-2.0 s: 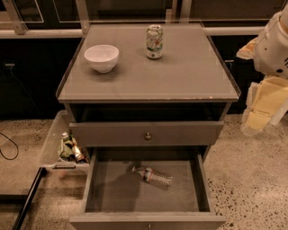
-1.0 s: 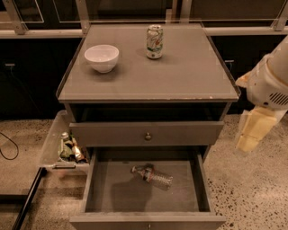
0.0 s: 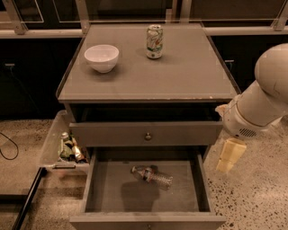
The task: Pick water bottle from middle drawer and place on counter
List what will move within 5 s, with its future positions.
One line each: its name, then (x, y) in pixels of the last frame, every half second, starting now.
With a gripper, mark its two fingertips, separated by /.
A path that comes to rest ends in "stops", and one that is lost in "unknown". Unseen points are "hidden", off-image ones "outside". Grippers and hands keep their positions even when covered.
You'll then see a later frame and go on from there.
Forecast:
robot gripper with yellow fingers: (221, 172)/(216, 109) (209, 182)/(210, 121) (197, 197)/(202, 142) (187, 206)/(195, 156) (183, 208)/(192, 161) (179, 208)/(189, 162) (172, 206)/(183, 163) (167, 202)/(177, 160) (163, 199)/(171, 159) (159, 197)/(168, 161) (156, 193)/(164, 165)

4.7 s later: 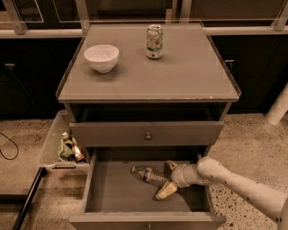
clear plastic water bottle: (153, 177) (152, 177) (151, 178) (153, 179) (156, 178) (161, 166) (166, 154) (175, 139) (181, 131) (183, 124) (185, 104)
robot gripper with yellow fingers: (158, 197)/(167, 161) (156, 191)/(163, 167) (156, 189)/(161, 171) (158, 188)/(162, 173) (162, 188)/(165, 171) (168, 176)/(172, 159) (174, 165)/(180, 147) (183, 150)/(190, 131) (189, 143)/(196, 124) (191, 136)/(198, 116) (193, 116)/(202, 95)

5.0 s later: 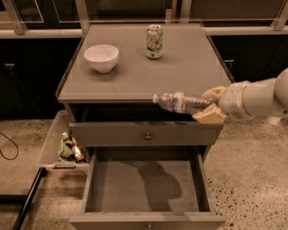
clear plastic water bottle: (185, 104) (190, 71) (195, 51) (195, 51) (190, 47) (187, 46) (183, 54) (181, 64) (180, 70) stops
robot gripper with yellow fingers: (193, 116)/(202, 95) (200, 86)/(210, 62) (205, 67)/(216, 43) (203, 67)/(216, 43) (198, 63)/(211, 43) (194, 61)/(207, 44) (190, 67)/(203, 51) (187, 75)/(199, 59) (185, 80)/(198, 63) (185, 80)/(198, 63) (184, 83)/(201, 61)

